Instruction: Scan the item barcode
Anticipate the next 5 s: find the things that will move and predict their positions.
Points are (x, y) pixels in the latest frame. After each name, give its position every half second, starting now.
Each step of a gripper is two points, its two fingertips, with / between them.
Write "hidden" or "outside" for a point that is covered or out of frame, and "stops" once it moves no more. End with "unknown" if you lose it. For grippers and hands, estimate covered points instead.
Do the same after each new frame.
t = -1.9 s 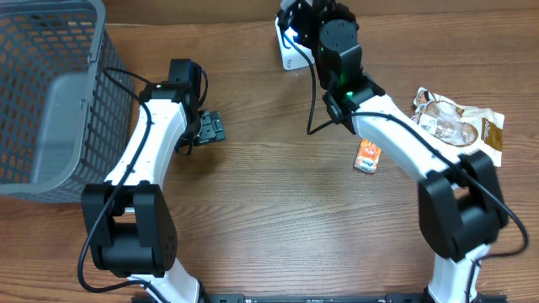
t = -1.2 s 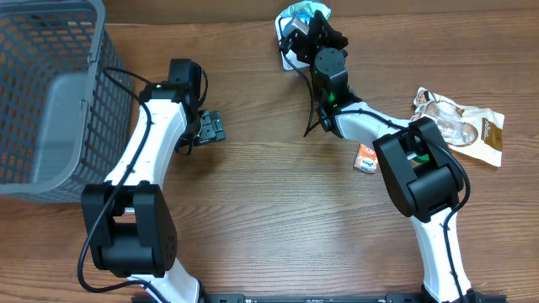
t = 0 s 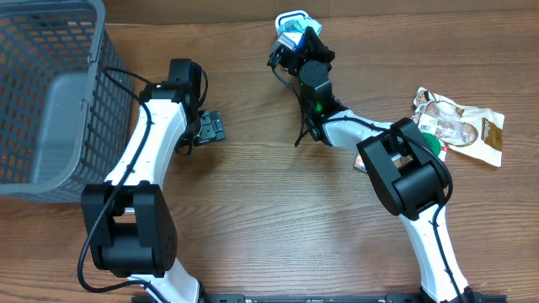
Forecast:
teal wipes packet: (299, 31) (305, 21) (299, 26) (307, 139) (314, 162) stops
robot's right gripper: (312, 30)/(312, 30) (318, 23)/(318, 23) (312, 31)/(312, 31) (326, 148)/(326, 148) (327, 151)/(330, 149) (313, 161)/(347, 140) (313, 160)/(347, 139) (313, 160)/(347, 139) (313, 160)/(347, 139) (313, 159)/(347, 138) (325, 127)/(368, 101)

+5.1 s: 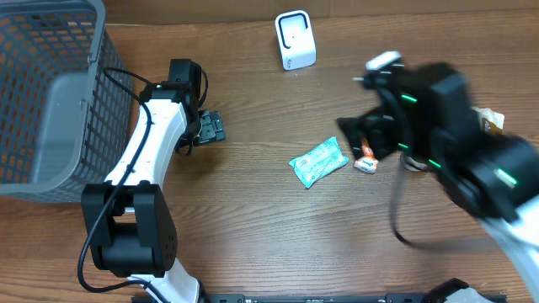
robot's left gripper: (176, 147)/(214, 137) (176, 147)/(214, 137) (176, 147)/(214, 137) (176, 147)/(214, 137) (176, 147)/(214, 137) (176, 147)/(214, 137) (176, 147)/(214, 137) (176, 147)/(214, 137) (176, 147)/(214, 137) (176, 147)/(214, 137) (151, 126)/(196, 110)
robot's right gripper: (340, 122)/(388, 95) (428, 182)/(492, 147) (408, 186)/(464, 159) (403, 195)/(456, 168) (410, 190)/(467, 161) (406, 174)/(448, 157) (399, 173)/(443, 161) (392, 178)/(435, 168) stops

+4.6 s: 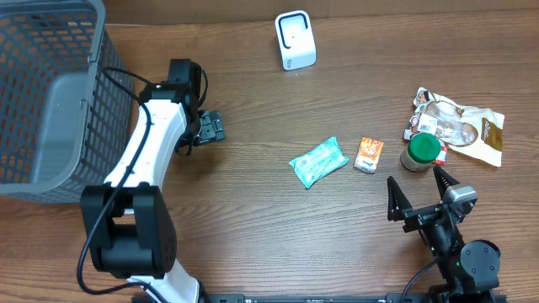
robot's left gripper: (175, 147)/(214, 136) (143, 125)/(189, 108) (116, 143)/(168, 124) (98, 167)/(154, 147) (97, 229)/(153, 212) (115, 236)/(165, 220) (125, 172)/(180, 177) (149, 163)/(199, 171) (174, 169)/(214, 171) (177, 177)/(219, 179) (176, 176)/(220, 180)

